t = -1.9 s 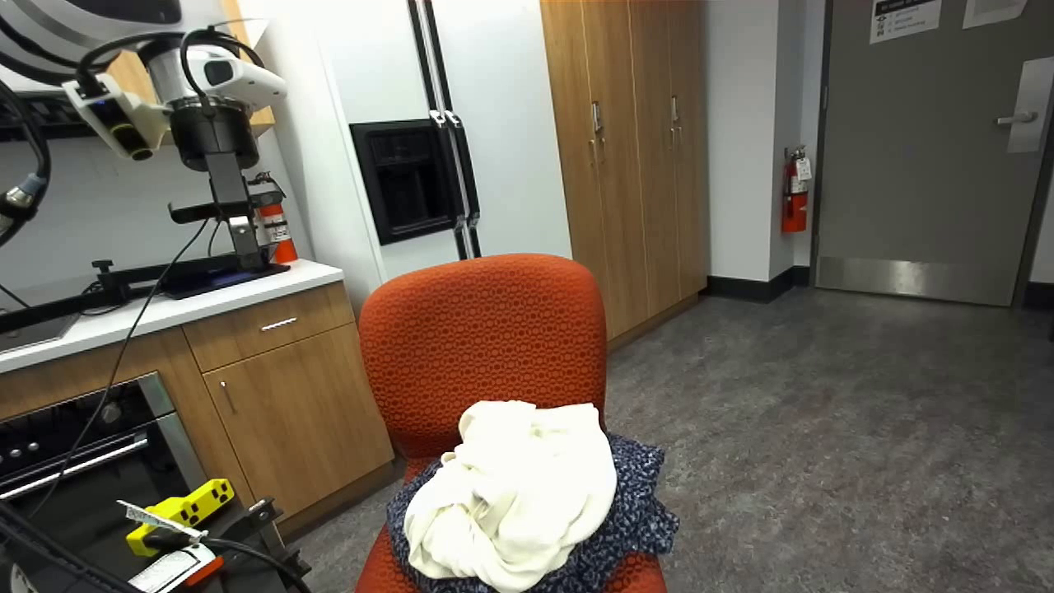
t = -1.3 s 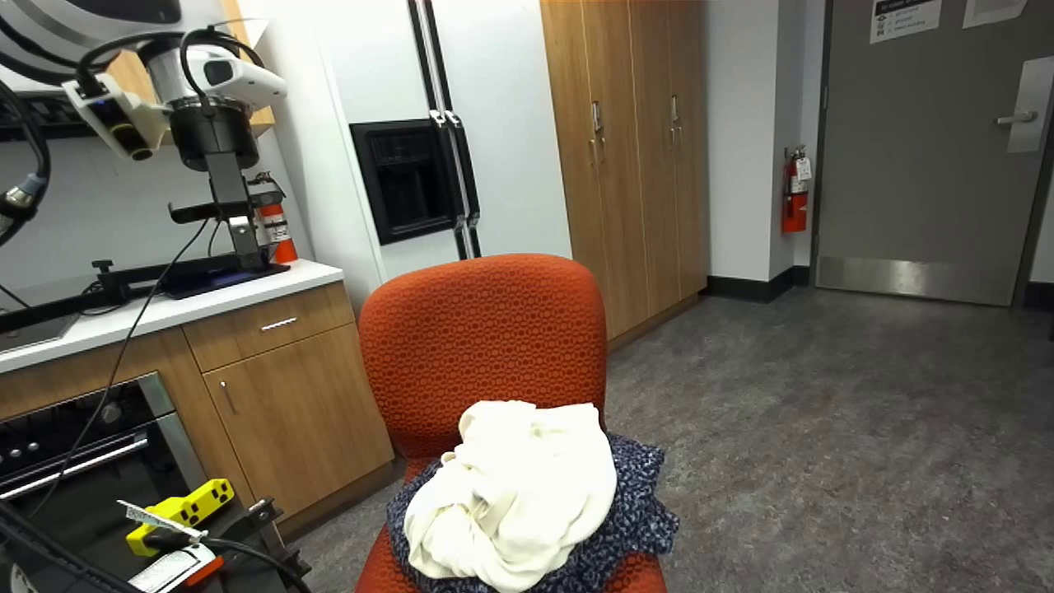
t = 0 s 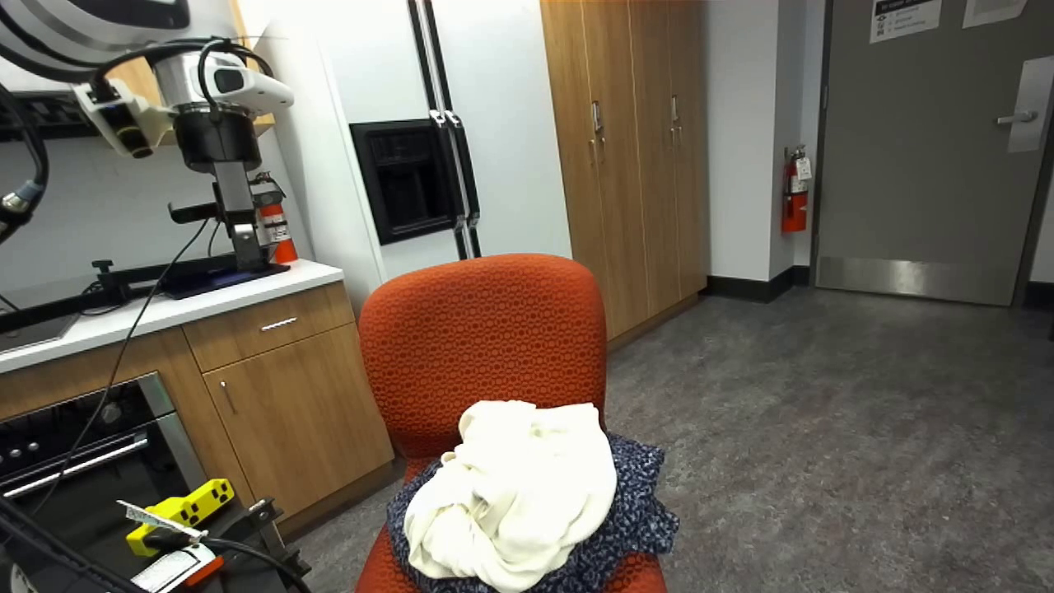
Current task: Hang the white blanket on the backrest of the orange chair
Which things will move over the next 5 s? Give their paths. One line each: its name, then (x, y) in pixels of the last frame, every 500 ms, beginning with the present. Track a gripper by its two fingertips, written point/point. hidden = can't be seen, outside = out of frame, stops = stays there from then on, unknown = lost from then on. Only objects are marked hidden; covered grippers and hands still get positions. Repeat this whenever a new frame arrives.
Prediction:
gripper: (254, 261)/(252, 267) (254, 262)/(252, 269) (258, 261)/(256, 268) (286, 307)/(283, 308) (288, 307)/(285, 307) (287, 309)/(284, 310) (293, 302)/(288, 305) (292, 303)/(287, 306) (285, 308)/(280, 312) stops

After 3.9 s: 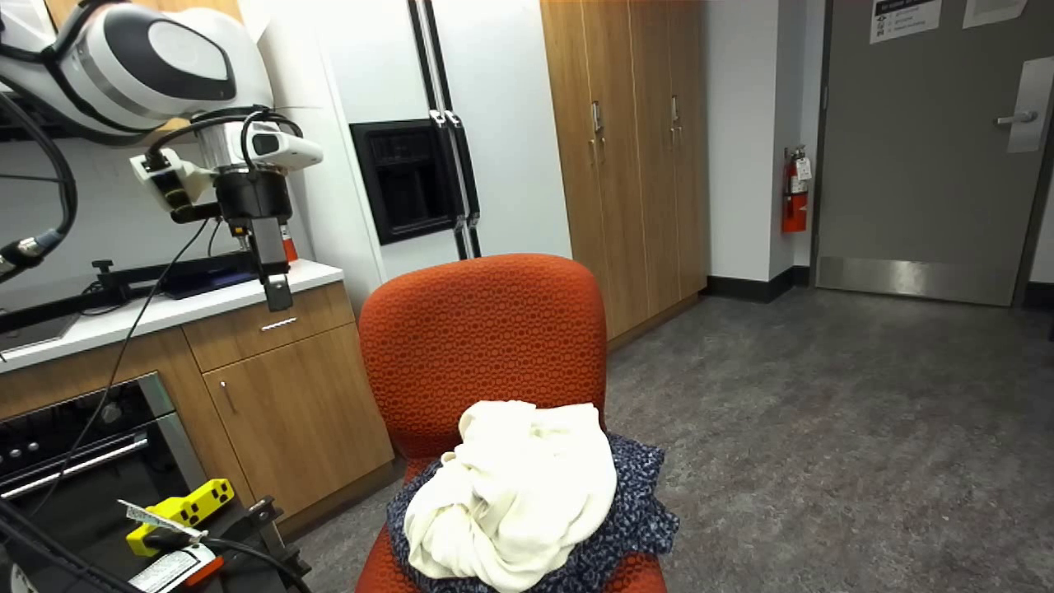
gripper: (286, 308)/(281, 311) (281, 310)/(277, 315) (281, 311)/(277, 316) (349, 306)/(338, 311) (426, 310)/(410, 310) (431, 317)/(410, 317) (495, 366)/(456, 361) (498, 364)/(456, 360) (499, 360)/(454, 358) (495, 389)/(451, 386) (523, 413)/(479, 409)

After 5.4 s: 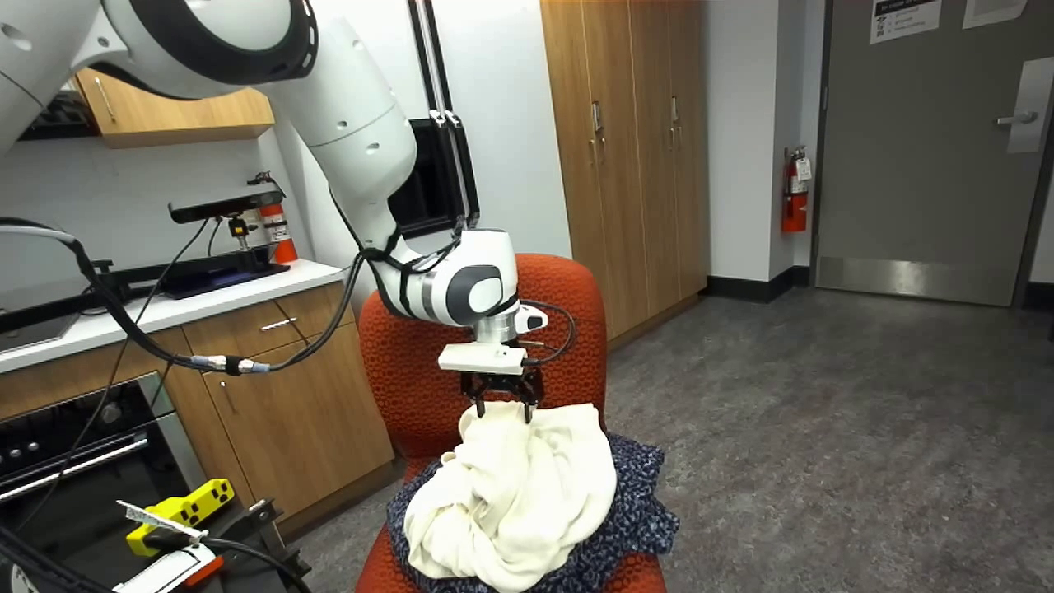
white blanket: (512, 493) (512, 493) (512, 484) (511, 475) (510, 458) (508, 421) (498, 371) (484, 331) (474, 317) (468, 311) (475, 353)
gripper: (528, 422)/(484, 417) (518, 425)/(492, 422) (491, 401)/(488, 401) (474, 333)/(472, 332) (477, 225)/(475, 226) (488, 132)/(485, 133) (480, 42)/(478, 43) outside outside (425, 1)/(424, 2) (460, 114)/(453, 118)

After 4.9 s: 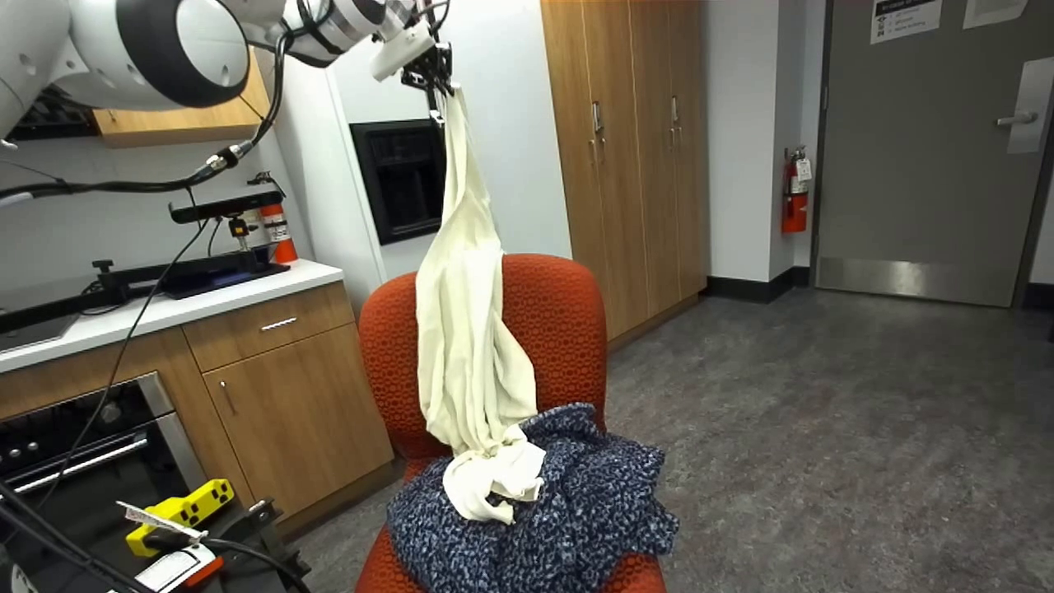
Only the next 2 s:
white blanket: (474, 344) (476, 375) stops
gripper: (453, 91)/(450, 94) (473, 141)/(452, 153) (485, 149)/(452, 168) (483, 155)/(449, 174) (482, 158)/(448, 176)

